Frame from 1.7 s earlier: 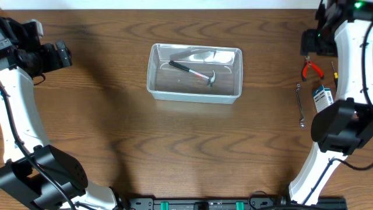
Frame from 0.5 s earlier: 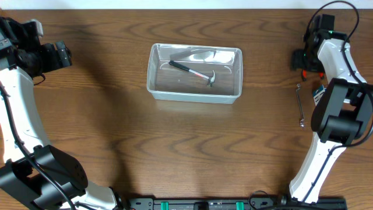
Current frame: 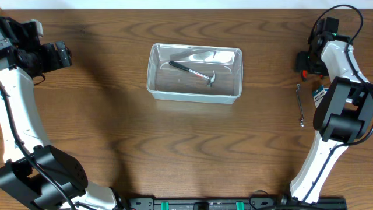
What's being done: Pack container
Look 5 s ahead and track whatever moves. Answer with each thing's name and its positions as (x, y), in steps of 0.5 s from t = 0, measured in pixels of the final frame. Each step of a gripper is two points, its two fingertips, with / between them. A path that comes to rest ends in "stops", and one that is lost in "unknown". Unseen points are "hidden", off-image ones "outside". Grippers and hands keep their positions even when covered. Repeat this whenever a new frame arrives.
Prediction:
red-handled pliers: (311, 69) (311, 69) (312, 69) (312, 68) (312, 68) (312, 68) hidden hidden hidden (200, 86) (199, 85)
robot's right gripper: (299, 69)/(318, 72) (301, 72)/(312, 73) (305, 72)/(306, 72) (299, 71)/(312, 73) (303, 72)/(307, 73) (304, 72)/(305, 72) (296, 14)/(297, 14) (214, 37)/(214, 36) (197, 72)/(198, 71) (202, 89)/(204, 87) (191, 62)/(207, 48)

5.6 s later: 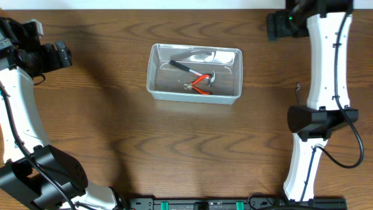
small metal wrench: (300, 105) (300, 105) (300, 105) (300, 105) (300, 105) (300, 105) (300, 105) (299, 105) (296, 104) (278, 67) hidden
robot's right gripper: (270, 34)/(299, 31) (281, 64)/(307, 65) (291, 88)/(320, 90) (287, 109)/(310, 110) (291, 104)/(312, 104) (285, 110)/(306, 110) (286, 109)/(303, 108) (292, 109)/(300, 109) (296, 109)/(296, 109) (276, 72)/(276, 72) (235, 33)/(235, 33)

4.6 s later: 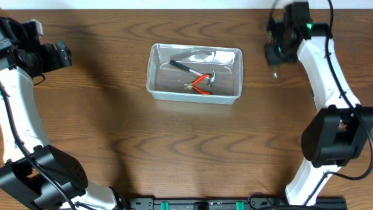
small metal wrench: (273, 55) hidden (201, 69) (202, 77) (200, 89) (199, 93) stops
robot's right gripper: (270, 53)/(270, 53) (221, 38)/(221, 38) (206, 60)/(206, 60) (203, 75)/(203, 75) (197, 83)/(205, 67) (218, 39)/(235, 23) (308, 34)/(342, 27) (346, 52)/outside (332, 81)/(359, 82) (335, 79)/(360, 80) (335, 84)/(359, 85)

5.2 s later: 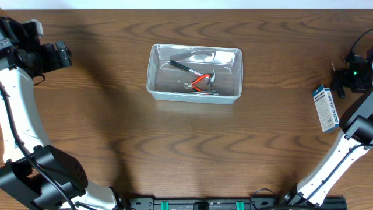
black and yellow screwdriver: (337, 80) (340, 81) (340, 67) (312, 39) (233, 37) (190, 58) (190, 88) (183, 90) stops
robot's right gripper: (332, 89)/(354, 91) (341, 89)/(344, 89) (340, 81)/(344, 81) (317, 15)/(321, 14) (221, 29)/(223, 26) (195, 74)/(196, 71) (195, 95)/(203, 79) (187, 59)/(205, 40) (287, 26)/(316, 24) (305, 48)/(335, 48) (332, 84)/(360, 91)

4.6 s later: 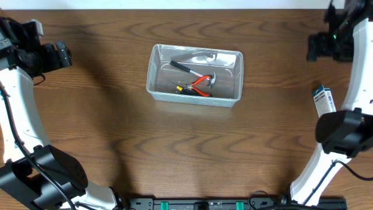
blue and white box: (326, 109) (326, 109) (326, 109) (327, 109) (327, 110) (324, 109) (305, 86) (290, 67) stops
robot's right gripper: (310, 62)/(339, 63) (330, 87)/(358, 94) (319, 99)/(344, 100) (318, 102)/(341, 102) (306, 114)/(328, 114) (314, 113)/(323, 113) (309, 84)/(315, 83) (288, 38)/(296, 35) (302, 44)/(322, 38) (288, 73)/(306, 67) (288, 73)/(298, 70)

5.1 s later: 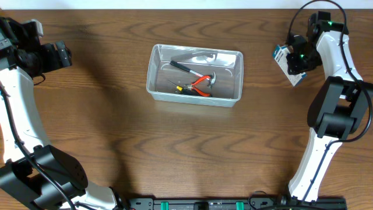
red-handled pliers: (199, 86) (199, 86) (199, 86) (199, 86) hidden hidden hidden (199, 94) stops
blue and white box: (289, 65) (291, 64) (276, 13) (209, 27) (205, 49) (201, 71) (198, 93) (203, 90) stops
clear plastic container: (195, 75) (195, 75) (195, 75) (195, 75) (195, 78) (195, 80) stops
robot's right gripper: (290, 72)/(295, 71) (291, 71)/(294, 70) (275, 5)/(279, 3) (212, 38)/(214, 35) (204, 81)/(206, 78) (204, 98)/(208, 91) (198, 96)/(212, 76) (210, 66)/(229, 47) (248, 32)/(278, 26) (253, 31)/(283, 27) (254, 31)/(284, 27)

